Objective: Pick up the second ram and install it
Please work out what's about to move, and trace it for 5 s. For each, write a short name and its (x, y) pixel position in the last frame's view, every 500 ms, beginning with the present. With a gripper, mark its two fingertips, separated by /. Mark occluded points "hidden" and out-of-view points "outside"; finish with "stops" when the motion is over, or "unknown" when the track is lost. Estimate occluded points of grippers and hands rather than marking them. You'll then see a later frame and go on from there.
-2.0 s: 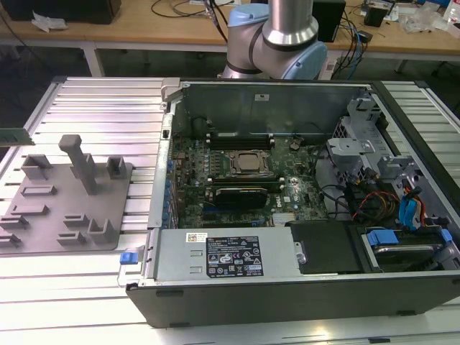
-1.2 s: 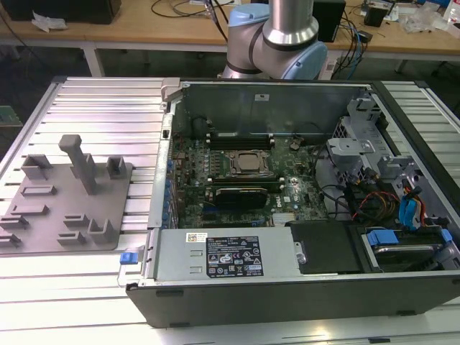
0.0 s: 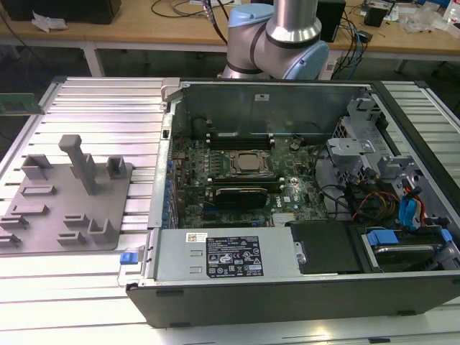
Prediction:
green RAM stick: (9, 104) (16, 104) (46, 105) (83, 105) (124, 105) (157, 105) (190, 106) (208, 109) (221, 113) (234, 117) (245, 121)
gripper: outside (0, 116)/(0, 116) (38, 116)/(38, 116) (75, 116)/(75, 116) (111, 115)/(111, 115) (148, 115)/(148, 115) (177, 115)/(177, 115) (214, 116)/(214, 116) (232, 124)/(232, 124) (237, 128)/(237, 128) (237, 129)/(237, 129)

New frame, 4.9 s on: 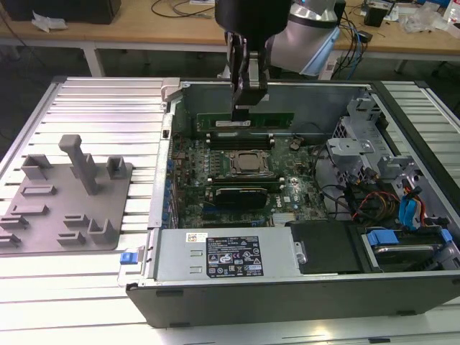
green RAM stick: (245, 121) (244, 123) (242, 125) (241, 127) (240, 130) (240, 133) (239, 137) (239, 141) (241, 143) stops
gripper: (237, 130)/(237, 130) (235, 130)/(235, 130) (234, 132)/(234, 132) (233, 134)/(233, 134) (232, 136)/(232, 136) (232, 140)/(232, 140) (232, 145)/(232, 145) (232, 148)/(232, 148) (233, 151)/(233, 151) stops

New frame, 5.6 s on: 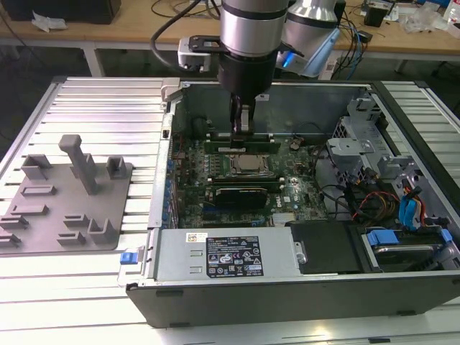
green RAM stick: (241, 148) (241, 153) (241, 158) (240, 163) (241, 166) (242, 168) (242, 171) (244, 172) (247, 173) stops
gripper: (234, 156)/(234, 156) (233, 159)/(233, 159) (233, 165)/(233, 165) (232, 170)/(232, 170) (232, 172)/(232, 172) (233, 175)/(233, 175) (234, 178)/(234, 178) (236, 180)/(236, 180) (239, 180)/(239, 180) stops

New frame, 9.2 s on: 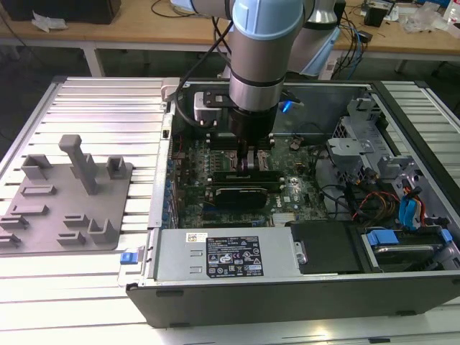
gripper: (239, 183)/(239, 183) (239, 183)/(239, 183) (239, 184)/(239, 184) (239, 185)/(239, 185) (239, 186)/(239, 186) (239, 185)/(239, 188) (239, 178)/(240, 184) (246, 175)/(247, 180) stops

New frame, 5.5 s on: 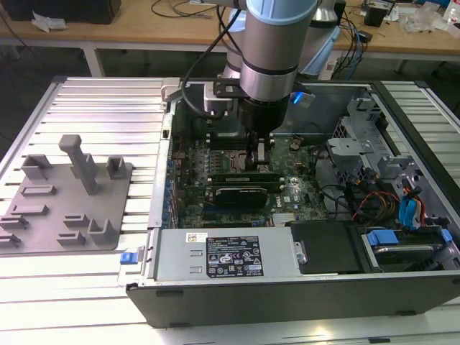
gripper: (248, 177)/(248, 177) (251, 177)/(251, 177) (259, 177)/(259, 177) (273, 177)/(273, 177) (274, 178)/(274, 178) (274, 179)/(274, 179) (274, 181)/(274, 181) (274, 182)/(274, 182) (274, 183)/(274, 183) (273, 183)/(273, 183) (275, 177)/(275, 177)

